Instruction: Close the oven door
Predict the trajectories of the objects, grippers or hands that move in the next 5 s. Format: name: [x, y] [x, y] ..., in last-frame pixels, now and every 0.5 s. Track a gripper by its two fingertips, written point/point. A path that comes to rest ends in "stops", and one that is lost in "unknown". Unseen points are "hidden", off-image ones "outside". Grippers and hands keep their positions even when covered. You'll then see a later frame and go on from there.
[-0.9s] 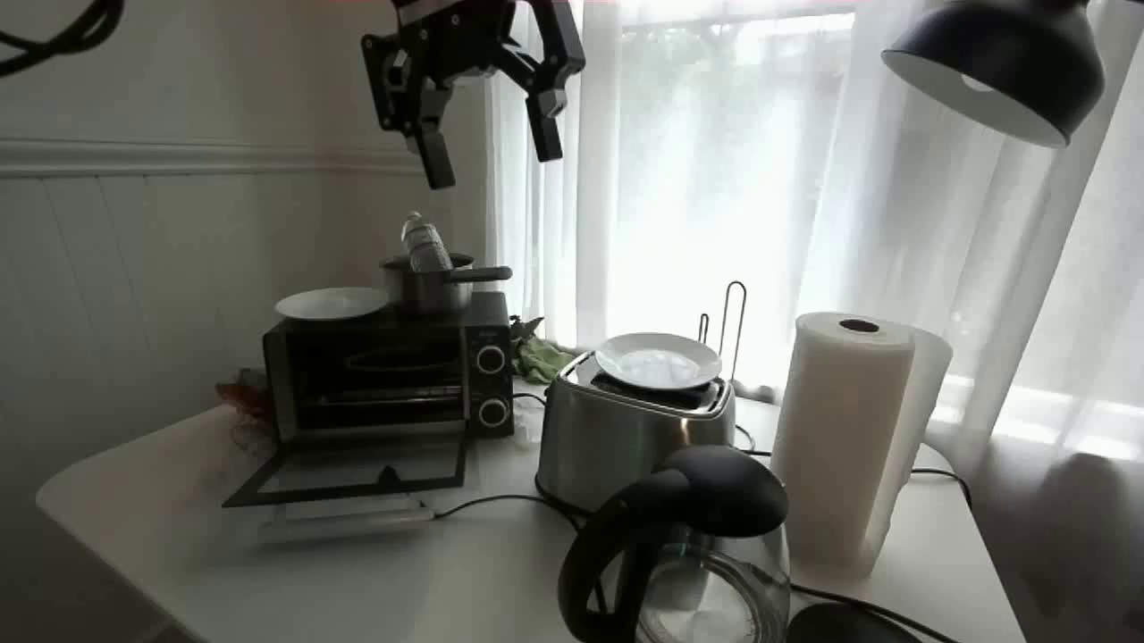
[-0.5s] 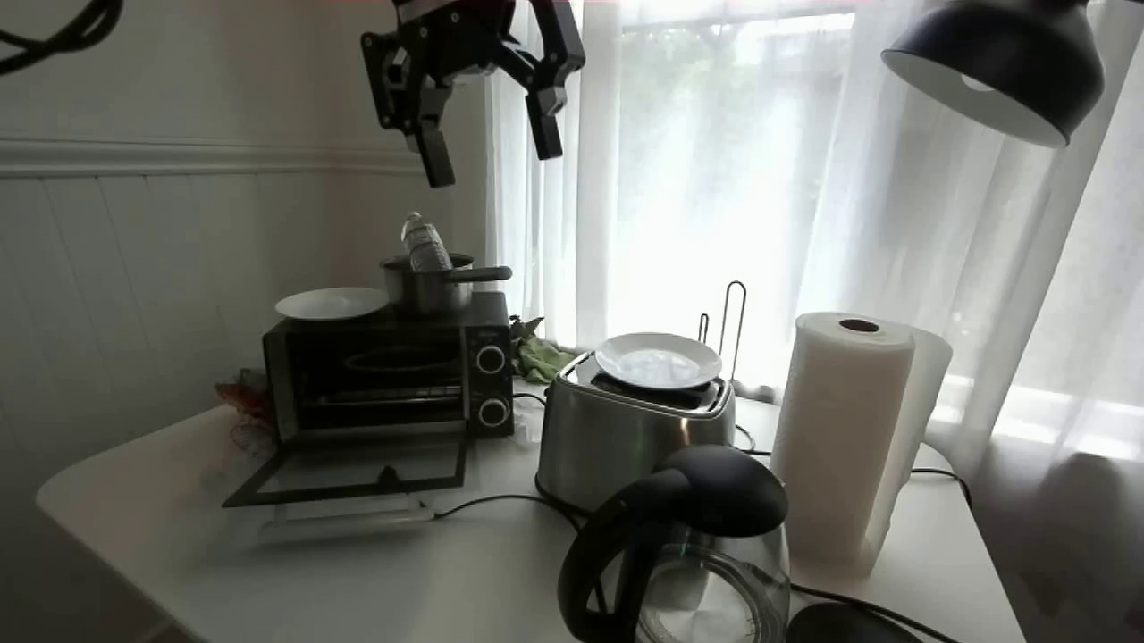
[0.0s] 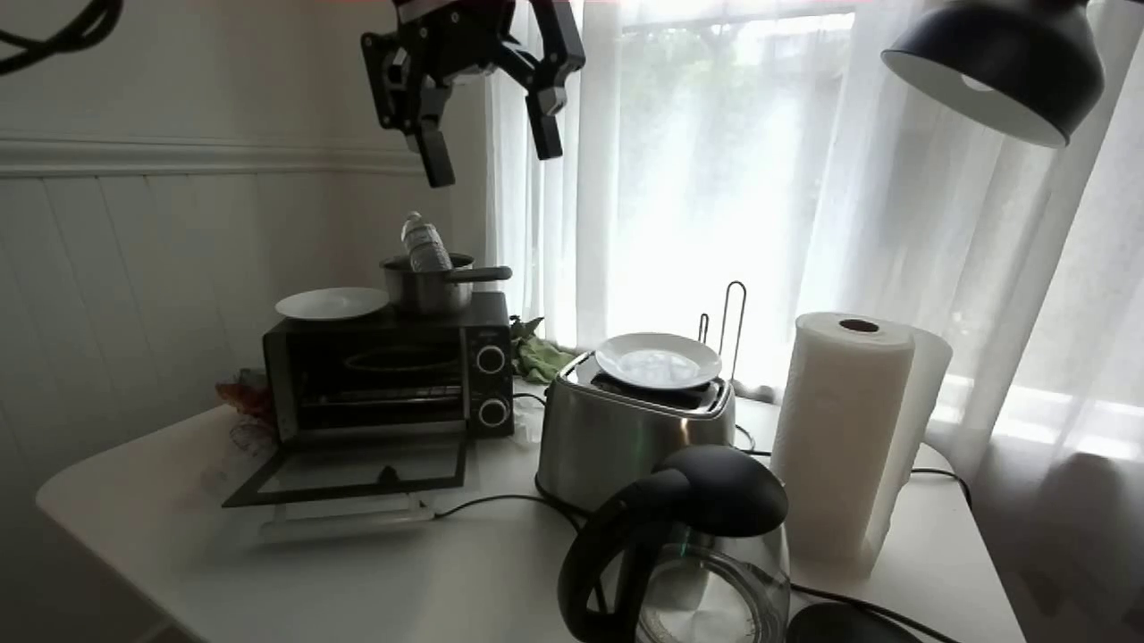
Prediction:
gripper: [550, 157]/[452, 185] [526, 220]/[427, 226] [489, 355]/[390, 329] [467, 470]/[377, 427] [468, 488]/[381, 443] [463, 489]/[392, 441] [483, 489]/[447, 456] [477, 495]/[471, 489] [468, 503]/[467, 502] [464, 498]/[464, 497] [463, 488]/[462, 486]

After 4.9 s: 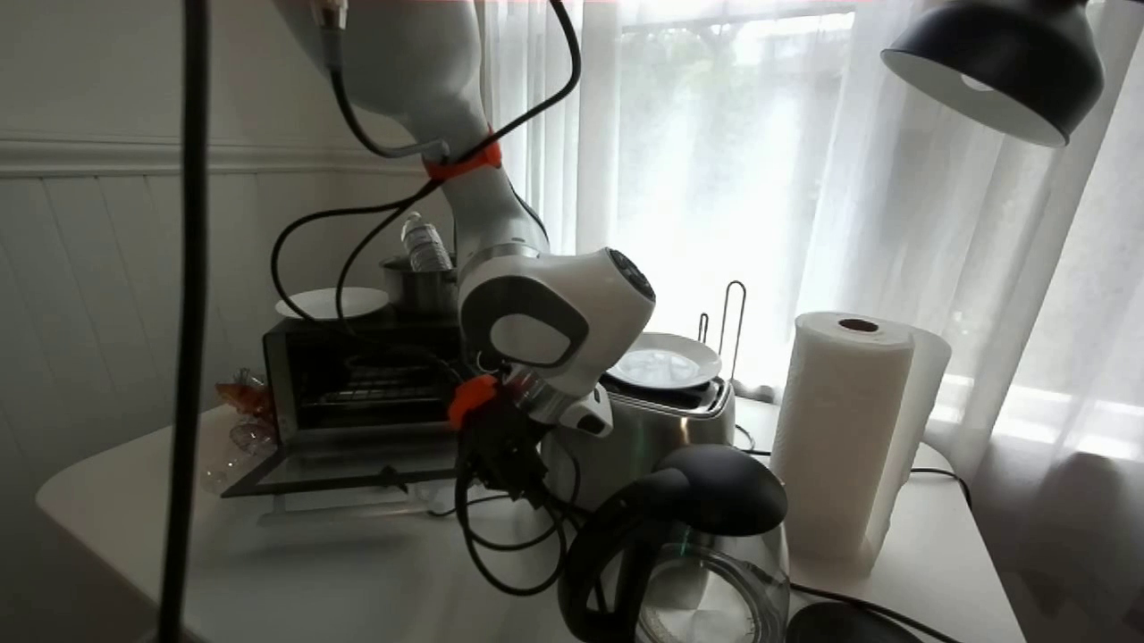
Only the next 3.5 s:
glass toaster oven door: [349, 470] [347, 443] [351, 416] [359, 396] [366, 384] stops
gripper: [463, 490]/[462, 489] [460, 444]/[459, 443] [454, 403]/[454, 402] [448, 383]/[447, 382] [448, 380]/[447, 379] [434, 389]/[428, 381] [417, 350]/[372, 323] [411, 239]/[331, 221]

